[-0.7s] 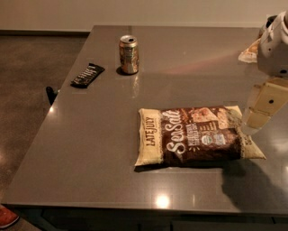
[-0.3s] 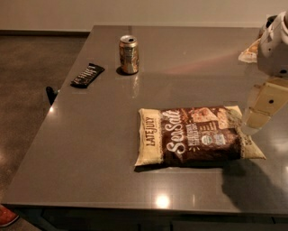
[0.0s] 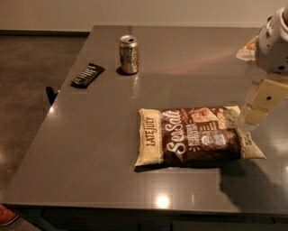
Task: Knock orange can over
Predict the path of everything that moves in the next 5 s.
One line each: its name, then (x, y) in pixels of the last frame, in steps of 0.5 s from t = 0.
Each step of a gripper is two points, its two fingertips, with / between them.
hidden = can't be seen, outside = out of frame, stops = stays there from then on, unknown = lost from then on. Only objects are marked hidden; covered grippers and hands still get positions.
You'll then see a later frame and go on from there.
orange can: (129, 55) (129, 55) (129, 55) (129, 55) (129, 55) (129, 55) (129, 55) (129, 55) (131, 52) (138, 50) (152, 54)
robot gripper: (243, 129)/(238, 56) (227, 111)/(225, 46) (205, 95)/(207, 44) (180, 79)/(186, 45) (156, 63)/(166, 46) (139, 63)/(152, 47) (123, 62)/(138, 47) (114, 61)/(129, 49) (118, 56)/(129, 48) (126, 53)/(134, 47) (141, 58)/(148, 51)

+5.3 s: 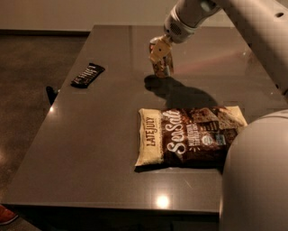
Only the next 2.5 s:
orange can: (162, 57) (172, 60) (175, 62) (175, 64) (172, 69) (169, 73)
robot gripper: (151, 61)/(158, 54) (162, 66)/(167, 58) (167, 70)/(171, 60) (168, 73)/(171, 63) (167, 80)/(170, 68) (165, 86)/(168, 73)

